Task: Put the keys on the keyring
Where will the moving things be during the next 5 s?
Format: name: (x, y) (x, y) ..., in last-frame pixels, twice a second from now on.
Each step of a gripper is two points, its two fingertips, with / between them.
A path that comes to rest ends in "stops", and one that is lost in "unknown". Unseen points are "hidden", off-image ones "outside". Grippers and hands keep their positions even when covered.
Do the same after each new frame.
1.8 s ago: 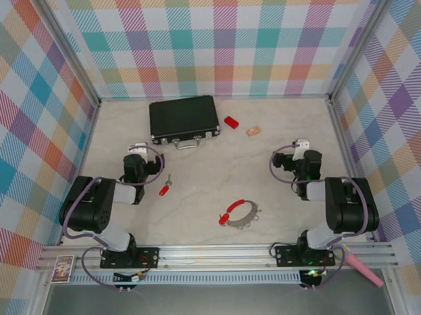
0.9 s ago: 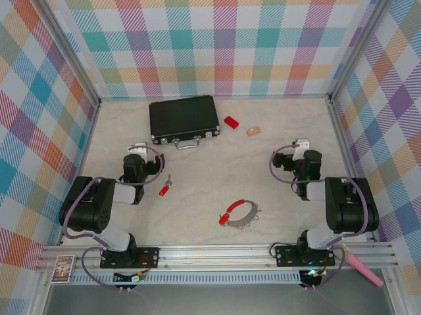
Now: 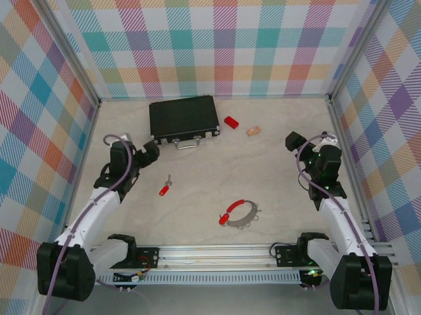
large metal keyring with red handle: (240, 214) (240, 214) (240, 214) (239, 212) (230, 201) (219, 187) (220, 185) (220, 184) (219, 183) (218, 182) (218, 179)
robot's left gripper: (133, 157)/(152, 146) (186, 181)/(203, 183) (227, 190)/(242, 200) (223, 193)/(236, 205) (211, 181)/(224, 191) (197, 171)/(211, 178) (215, 185)/(225, 191) (223, 192)/(229, 196) (222, 193)/(227, 196) (223, 194)/(223, 194) (222, 182)/(222, 182)
robot's right gripper: (292, 134)/(309, 144) (276, 142)/(291, 151) (266, 150)/(283, 157) (267, 150)/(284, 157) (262, 153)/(279, 160) (249, 150)/(267, 156) (251, 152)/(270, 157) (257, 149)/(276, 155) (257, 150)/(276, 156) (256, 151)/(275, 156) (254, 154)/(272, 159)

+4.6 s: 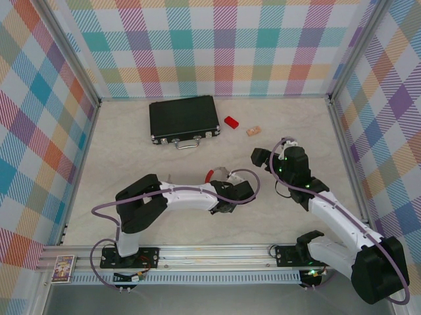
large metal keyring with red handle: (218, 181) (218, 178) (218, 175) (218, 173) (218, 172) (218, 170) (219, 171) (223, 177) stops
robot's left gripper: (223, 193)/(223, 193) (222, 180)/(222, 180) (213, 166)/(213, 166) (209, 161)/(209, 161) (213, 160)/(213, 160) (215, 162)/(215, 162) (215, 163)/(215, 163) (213, 161)/(215, 163) (214, 167)/(221, 171) (224, 168)/(230, 171) (233, 172)/(239, 176)
robot's right gripper: (256, 151)/(275, 157) (254, 154)/(272, 159) (249, 156)/(267, 158) (236, 157)/(246, 154) (226, 159)/(230, 156) (225, 158)/(228, 156) (223, 160)/(226, 158) (231, 156)/(237, 154) (246, 160)/(260, 161) (255, 158)/(276, 162) (263, 157)/(283, 163)

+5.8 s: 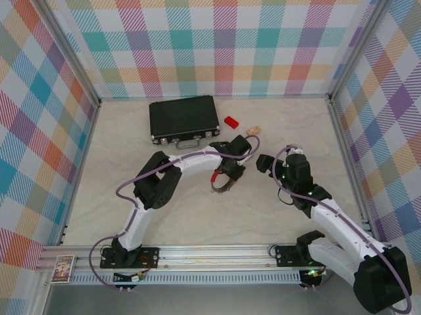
large metal keyring with red handle: (224, 179) (222, 179) (222, 179) (221, 171) (218, 165) (211, 163) (212, 162) (209, 163) (211, 167) (213, 172) (215, 173)
robot's left gripper: (235, 172)/(237, 174) (236, 173)/(236, 173) (234, 168)/(234, 168) (225, 158)/(225, 158) (211, 151)/(211, 151) (211, 147)/(211, 147) (211, 147)/(211, 147) (212, 147)/(212, 147) (210, 146)/(212, 149) (207, 148)/(209, 152) (209, 155)/(211, 158)
robot's right gripper: (262, 157)/(282, 164) (262, 158)/(282, 164) (256, 160)/(274, 164) (236, 156)/(248, 154) (226, 150)/(232, 147) (220, 151)/(222, 148) (219, 150)/(220, 147) (214, 151)/(214, 149) (213, 151)/(213, 151) (215, 158)/(216, 158) (217, 162)/(217, 162)

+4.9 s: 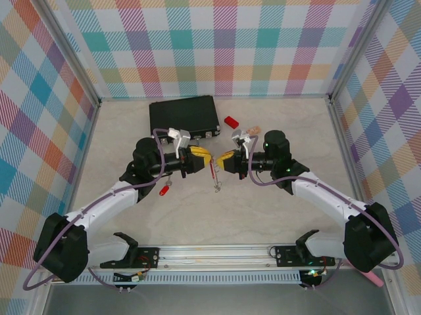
large metal keyring with red handle: (214, 173) (215, 173) (213, 173) (209, 162) (205, 151) (204, 147) (203, 145) (206, 144) (208, 148) (212, 156) (212, 155)
robot's left gripper: (208, 153)/(210, 157) (211, 159)/(212, 160) (213, 160)/(213, 160) (210, 152)/(210, 152) (201, 136)/(201, 136) (198, 132)/(198, 132) (198, 131)/(198, 131) (198, 131)/(198, 131) (206, 134)/(206, 134) (212, 144)/(212, 144) (208, 140)/(208, 140)
robot's right gripper: (217, 162)/(217, 162) (217, 161)/(217, 161) (217, 161)/(217, 161) (223, 155)/(231, 147) (227, 150)/(243, 141) (226, 151)/(242, 142) (226, 151)/(242, 142) (226, 152)/(241, 143) (227, 151)/(243, 142) (224, 137)/(231, 131) (216, 136)/(218, 132)

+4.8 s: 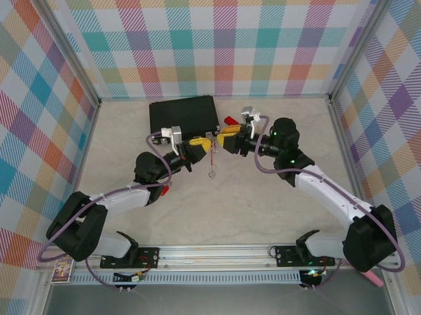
large metal keyring with red handle: (212, 156) (212, 153) (212, 152) (212, 158) (212, 165) (212, 171) (213, 176) (211, 179) (211, 180) (212, 179) (212, 171)
robot's left gripper: (210, 141)/(210, 141) (208, 139)/(208, 139) (209, 137)/(209, 137) (209, 135)/(210, 138) (205, 141)/(207, 144) (205, 155)/(207, 159) (208, 162)/(210, 166) (209, 163)/(210, 166) (210, 166)/(210, 166) (210, 166)/(210, 166) (209, 160)/(209, 160)
robot's right gripper: (219, 136)/(222, 131) (215, 137)/(215, 133) (212, 138)/(212, 136) (211, 139)/(211, 139) (214, 149)/(214, 149) (217, 162)/(217, 162) (216, 166)/(216, 166) (214, 168)/(214, 168) (214, 168)/(214, 168) (213, 168)/(213, 168) (214, 168)/(215, 163)

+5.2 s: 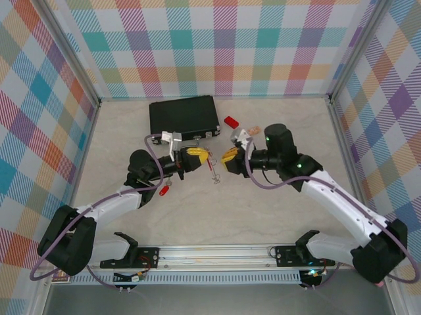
large metal keyring with red handle: (212, 166) (212, 161) (214, 159) (215, 157) (213, 155) (209, 153) (213, 154) stops
robot's left gripper: (207, 153)/(207, 153) (208, 144)/(208, 144) (209, 141)/(209, 141) (211, 140)/(211, 140) (209, 137)/(209, 137) stops
robot's right gripper: (221, 161)/(223, 158) (223, 143)/(225, 139) (215, 144)/(217, 140) (216, 137)/(216, 134) (214, 136)/(214, 133) (212, 139)/(212, 137) stops

